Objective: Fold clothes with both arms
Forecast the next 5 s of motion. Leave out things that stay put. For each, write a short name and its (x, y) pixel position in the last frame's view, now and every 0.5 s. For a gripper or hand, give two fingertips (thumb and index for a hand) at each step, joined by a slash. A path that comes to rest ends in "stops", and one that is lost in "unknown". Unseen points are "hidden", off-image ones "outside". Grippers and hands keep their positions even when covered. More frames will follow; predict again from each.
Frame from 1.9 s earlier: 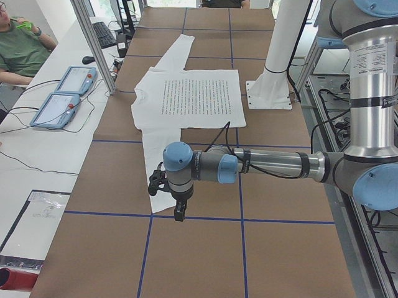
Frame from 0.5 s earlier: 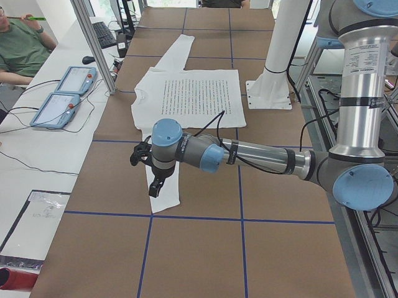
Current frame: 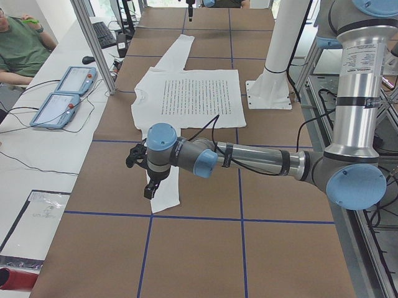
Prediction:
green-handled tool: (29, 21) (31, 21) (33, 20) (34, 20) (34, 18) (34, 17) (35, 18) (37, 21) (37, 21) (37, 21) (41, 20)
robot's right gripper: (191, 22)/(191, 18) (187, 33)/(185, 28) (187, 39)/(185, 34) (187, 40)/(185, 35) (186, 39)/(185, 36) (184, 38)/(184, 37) (183, 37)/(183, 37) (177, 37)/(177, 37) (173, 46)/(173, 46) (171, 56)/(171, 56) (175, 74)/(175, 74)

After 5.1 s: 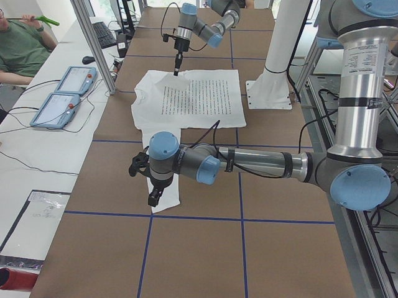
white long-sleeved shirt with printed text: (182, 114) (182, 114) (182, 114) (182, 114) (182, 114) (182, 114) (182, 114) (182, 114) (183, 112) (184, 108) (185, 105)
green-handled tool: (41, 20) (35, 19) (32, 19) (30, 18) (29, 17) (33, 16) (37, 14) (38, 20) stops
robot's left gripper: (156, 203)/(166, 183) (156, 203)/(166, 183) (155, 203)/(165, 183) (153, 208)/(161, 188) (164, 205)/(166, 186) (167, 210)/(167, 192) (166, 212)/(166, 196) (165, 207)/(165, 201) (164, 199)/(164, 199) (161, 170)/(161, 170) (164, 111)/(163, 111)
robot's right gripper: (176, 76)/(176, 76) (173, 92)/(173, 92) (172, 98)/(173, 95) (172, 92)/(173, 86) (176, 74)/(177, 67) (181, 54)/(180, 47) (182, 49)/(182, 42) (182, 48)/(181, 41) (181, 47)/(181, 40) (182, 44)/(181, 37) (186, 40)/(185, 33)

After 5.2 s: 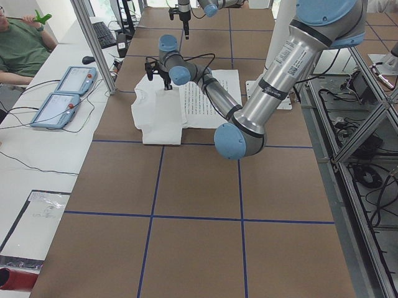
green-handled tool: (40, 18) (39, 17) (37, 16) (36, 15) (33, 10) (33, 11) (33, 12) (33, 13) (33, 14) stops
robot's left gripper: (167, 91)/(167, 91) (172, 52)/(172, 52) (180, 52)/(179, 52) (184, 60)/(184, 60) (189, 68)/(189, 67) (189, 73)/(186, 63) (193, 83)/(190, 71) (201, 96)/(201, 83) (209, 107)/(209, 94) stops
robot's right gripper: (188, 39)/(187, 32) (189, 39)/(188, 31) (189, 39)/(188, 32) (189, 39)/(188, 32) (189, 39)/(188, 32) (190, 41)/(190, 34) (195, 50)/(196, 45) (213, 62)/(213, 55) (229, 72)/(229, 65) (233, 73)/(233, 66) (234, 73)/(234, 67)

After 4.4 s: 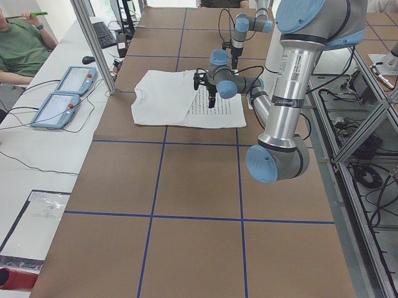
robot's left gripper: (210, 108)/(210, 94) (210, 108)/(210, 94) (210, 107)/(210, 94) (210, 106)/(211, 92) (210, 105)/(211, 92) (210, 105)/(211, 91) (210, 105)/(211, 91) (210, 105)/(210, 91) (211, 108)/(211, 95) (228, 116)/(224, 104) (242, 123)/(237, 112)

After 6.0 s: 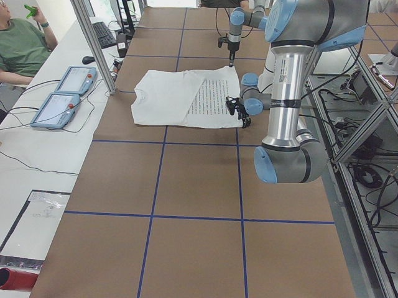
white long-sleeved shirt with printed text: (188, 99) (189, 98) (190, 97) (191, 96) (193, 94) (195, 92) (194, 92) (188, 93) (184, 93) stops
green-handled tool: (31, 11) (34, 10) (37, 10) (40, 9) (38, 9) (37, 9) (35, 10) (33, 11) (32, 12) (34, 14) (36, 16)
person's hand with wristwatch: (30, 14)/(32, 8) (33, 13)/(34, 8) (37, 12)/(37, 7) (40, 11)/(39, 7) (38, 12)/(38, 7) (35, 12)/(37, 6) (33, 13)/(35, 7) (31, 14)/(33, 8) stops
robot's left gripper: (244, 128)/(240, 119) (243, 127)/(241, 123) (243, 119)/(243, 119) (249, 107)/(249, 106) (257, 95)/(256, 94) (249, 86)/(249, 86) (212, 85)/(212, 85) (184, 93)/(184, 93) (170, 104)/(170, 103) (163, 115)/(163, 115) (161, 118)/(161, 118)
robot's right gripper: (231, 67)/(231, 67) (230, 67)/(230, 67) (229, 66)/(229, 66) (233, 56)/(233, 56) (247, 42)/(247, 42) (237, 42)/(237, 42) (207, 39)/(207, 39) (178, 45)/(178, 45) (170, 54)/(170, 54) (170, 60)/(170, 59) (170, 60)/(170, 60)

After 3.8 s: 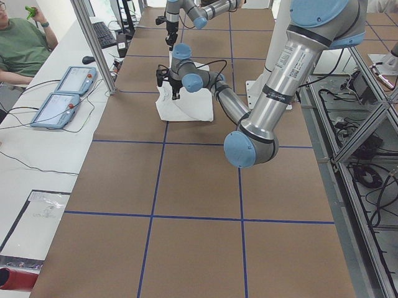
white long-sleeved shirt with printed text: (185, 93) (184, 94) (183, 94) (182, 95) (182, 96) (182, 96) (182, 96) (182, 96) (187, 92) (195, 86) (203, 80)
robot's left gripper: (174, 100)/(174, 99) (164, 112)/(164, 111) (161, 119)/(161, 118) (161, 116)/(160, 115) (159, 118)/(158, 110) (162, 115)/(161, 101) (164, 112)/(163, 99) (164, 112)/(163, 98) (164, 112)/(163, 98) (164, 110)/(163, 96) (166, 107)/(165, 93)
robot's right gripper: (172, 51)/(172, 51) (170, 58)/(170, 58) (170, 60)/(170, 60) (170, 61)/(170, 60) (171, 60)/(175, 56) (192, 63)/(196, 59) (203, 71)/(207, 66) (204, 72)/(207, 67) (205, 70)/(206, 69) (211, 59)/(211, 59) (229, 56)/(229, 56)

